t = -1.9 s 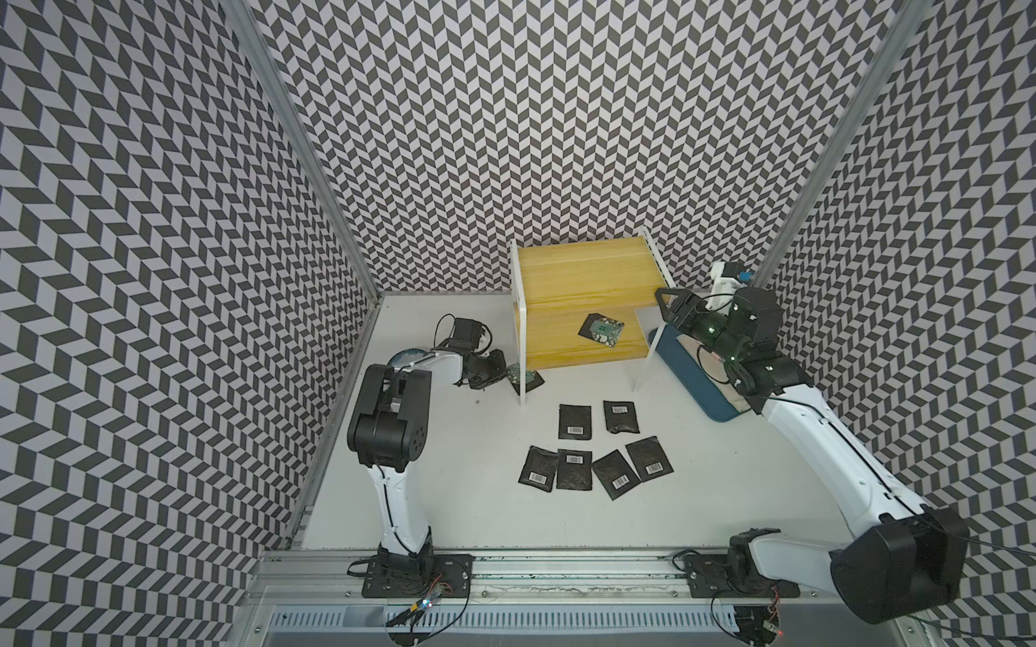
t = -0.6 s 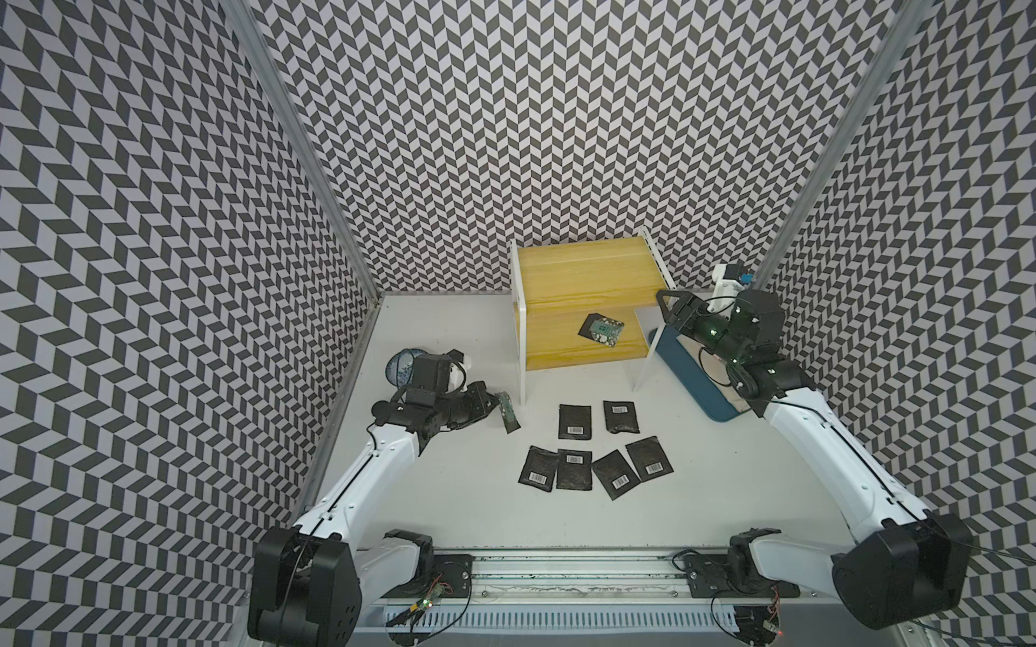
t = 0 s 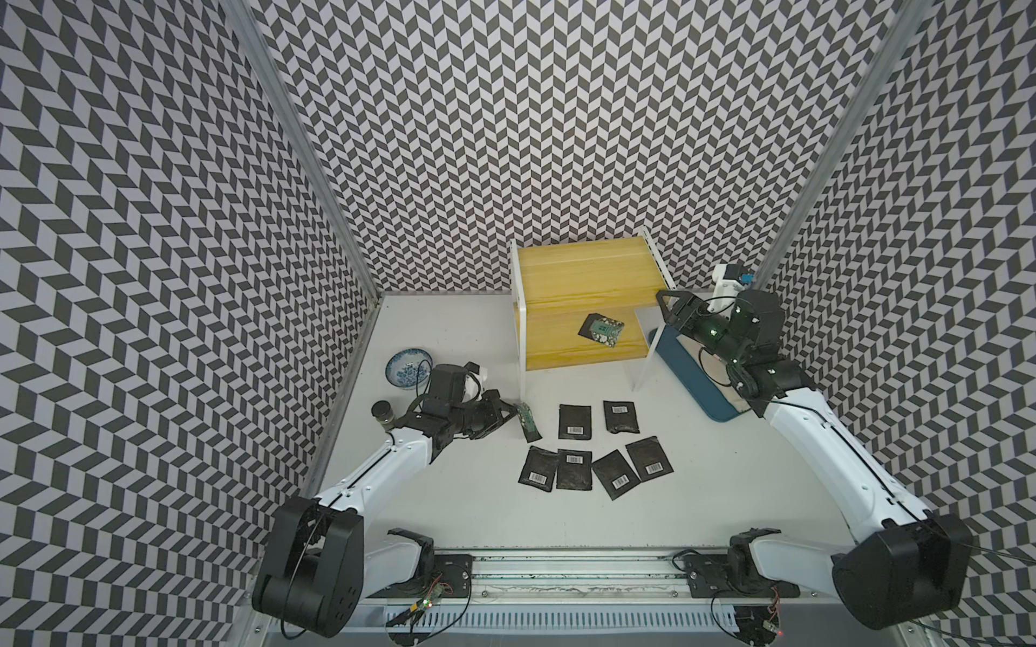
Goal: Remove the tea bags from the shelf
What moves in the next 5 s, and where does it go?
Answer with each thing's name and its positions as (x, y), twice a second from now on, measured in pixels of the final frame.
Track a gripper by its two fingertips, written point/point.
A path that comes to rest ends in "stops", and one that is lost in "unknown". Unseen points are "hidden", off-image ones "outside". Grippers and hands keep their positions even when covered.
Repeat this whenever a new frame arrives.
robot's left gripper: (517, 411)/(517, 411) (515, 409)/(515, 409) (521, 419)/(521, 418) (514, 420)/(522, 414) (498, 397)/(515, 387) (492, 365)/(515, 362) (500, 344)/(525, 346) (509, 341)/(536, 344) (517, 338)/(534, 340) stops
robot's right gripper: (660, 292)/(678, 303) (660, 292)/(678, 303) (660, 292)/(678, 303) (661, 293)/(679, 303) (661, 294)/(683, 306) (676, 289)/(702, 300) (673, 327)/(697, 338) (634, 366)/(651, 378) (621, 353)/(631, 376) (611, 342)/(617, 371) (606, 333)/(609, 363)

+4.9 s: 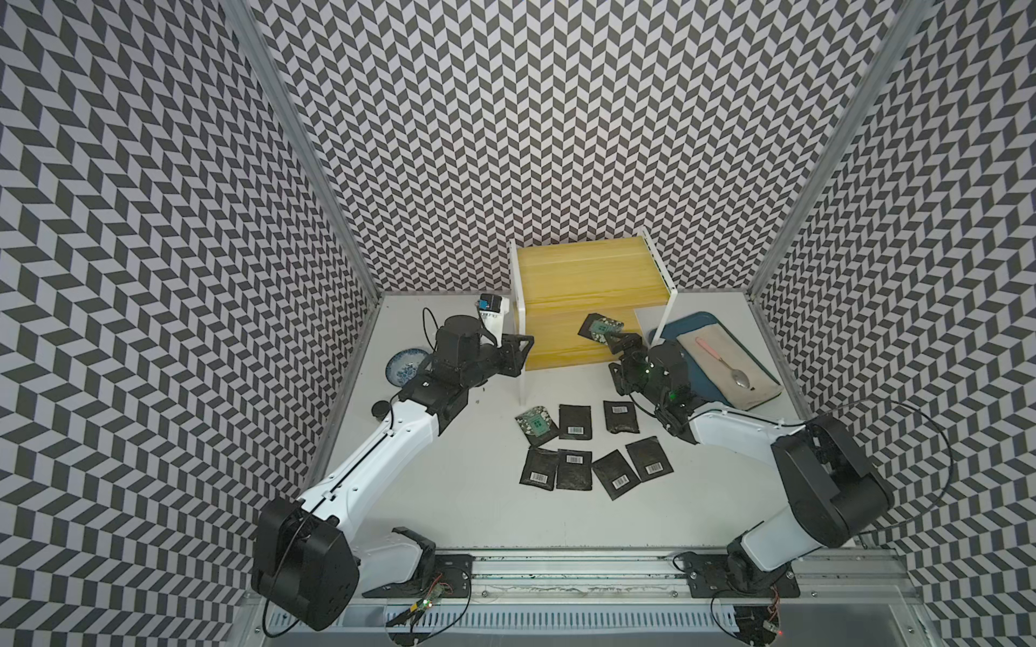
green patterned tea bag: (601, 330) (599, 325) (600, 329) (602, 335) (606, 345) (616, 354) (641, 364) (678, 385) (669, 400) (661, 407) (658, 410)
robot's left gripper: (524, 339)/(534, 340) (524, 338)/(535, 339) (525, 338)/(535, 339) (525, 337)/(535, 339) (523, 337)/(533, 338) (522, 336)/(533, 338) (520, 336)/(533, 337) (513, 331)/(532, 333) (507, 329)/(527, 331) (500, 342)/(520, 343) (498, 347)/(519, 348)
robot's right gripper: (606, 333)/(610, 363) (604, 329)/(607, 359) (605, 332)/(606, 356) (607, 344)/(609, 361) (614, 352)/(615, 358) (623, 359)/(623, 361) (650, 372)/(650, 374) (691, 389)/(692, 391) (673, 405)/(674, 407) (669, 410)/(671, 412) (667, 410)/(672, 415)

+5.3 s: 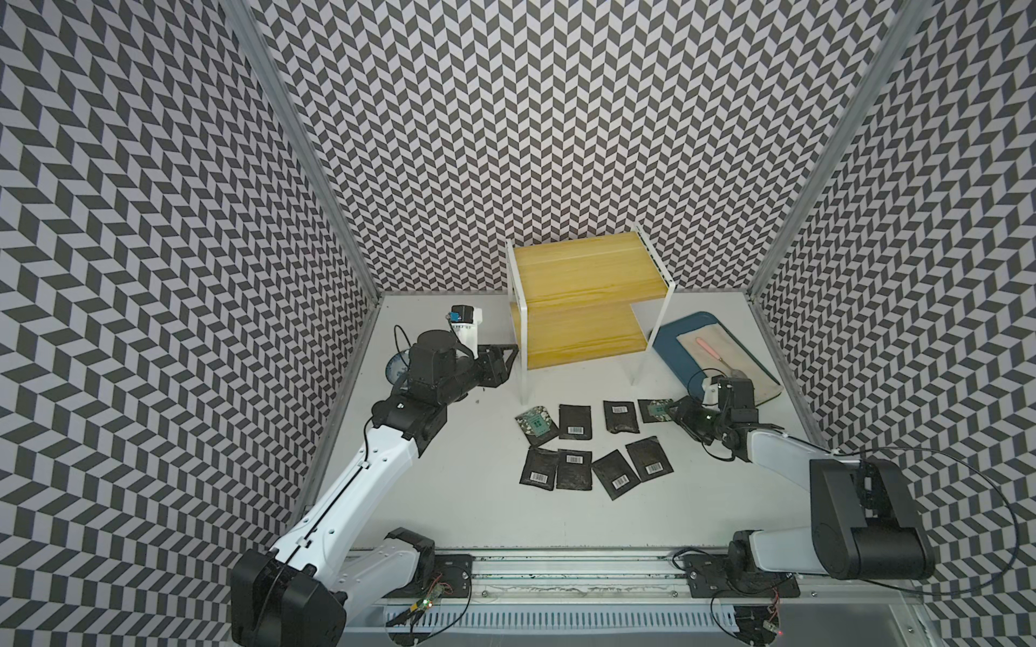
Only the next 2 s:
robot's left gripper: (497, 348)/(517, 348) (495, 350)/(516, 350) (477, 353)/(513, 348) (434, 341)/(474, 333) (399, 382)/(438, 372)
robot's right gripper: (665, 407)/(676, 418) (671, 405)/(687, 419) (683, 361)/(713, 382) (725, 338)/(765, 359) (737, 365)/(783, 385)

